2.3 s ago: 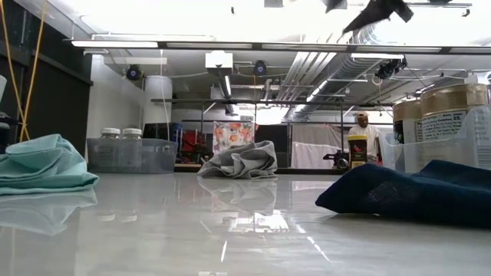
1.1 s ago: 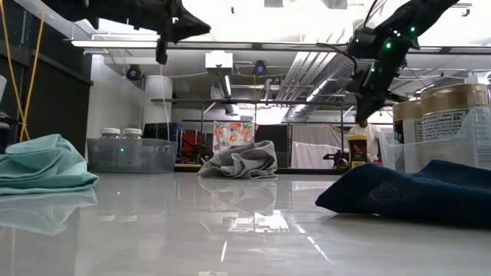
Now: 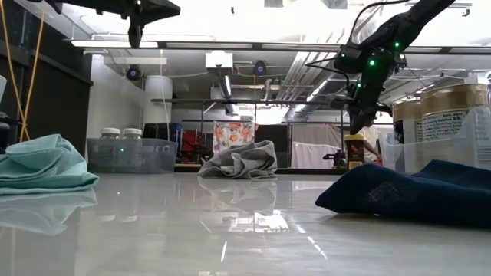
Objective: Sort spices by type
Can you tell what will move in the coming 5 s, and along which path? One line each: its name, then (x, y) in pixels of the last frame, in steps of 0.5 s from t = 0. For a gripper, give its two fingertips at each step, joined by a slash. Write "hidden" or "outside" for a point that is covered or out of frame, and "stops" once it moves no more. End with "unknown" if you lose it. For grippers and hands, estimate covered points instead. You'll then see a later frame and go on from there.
brown spice jar with yellow lid: (354, 155) (328, 153) (296, 149) (184, 143) (168, 143) (168, 143) (168, 143) (166, 124) (165, 106) hidden hidden
robot's left gripper: (181, 12)/(181, 11) (178, 6)/(178, 5) (178, 6)/(178, 5) outside outside outside (198, 86)/(169, 69) (194, 127)/(166, 124) (184, 123)/(166, 120) (74, 7)/outside outside
robot's right gripper: (352, 137)/(352, 137) (326, 133)/(326, 133) (296, 119)/(296, 119) (187, 98)/(187, 98) (217, 2)/(217, 2) outside outside (323, 2)/(323, 2) (327, 7)/(327, 7) (332, 13)/(332, 13) (333, 17)/(333, 17)

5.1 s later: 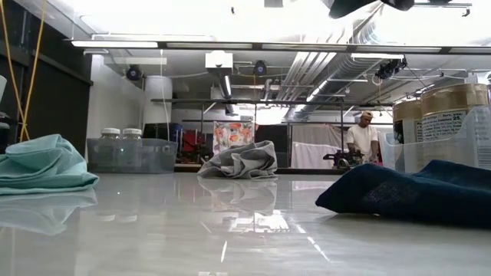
robot's left gripper: outside outside outside outside outside outside outside outside outside (125, 26)/(125, 26) (126, 57)/(126, 57)
robot's right gripper: (331, 19)/(331, 19) (330, 24)/(330, 24) (330, 24)/(330, 24) (330, 24)/(330, 24) (330, 24)/(330, 24) (330, 24)/(330, 24) (331, 24)/(331, 24) (330, 22)/(330, 22) (330, 5)/(330, 6) (332, 4)/(332, 4) (350, 8)/(350, 8)

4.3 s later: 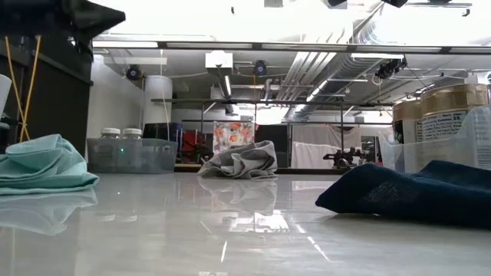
robot's left gripper: (127, 15)/(127, 15) (127, 48)/(127, 48) (127, 57)/(127, 57) stops
robot's right gripper: (331, 5)/(331, 5) (338, 4)/(338, 4) (338, 30)/(338, 30) (358, 47)/(358, 47) (369, 45)/(369, 45) (371, 51)/(371, 51) (369, 68)/(369, 68) (376, 108)/(376, 108) stops

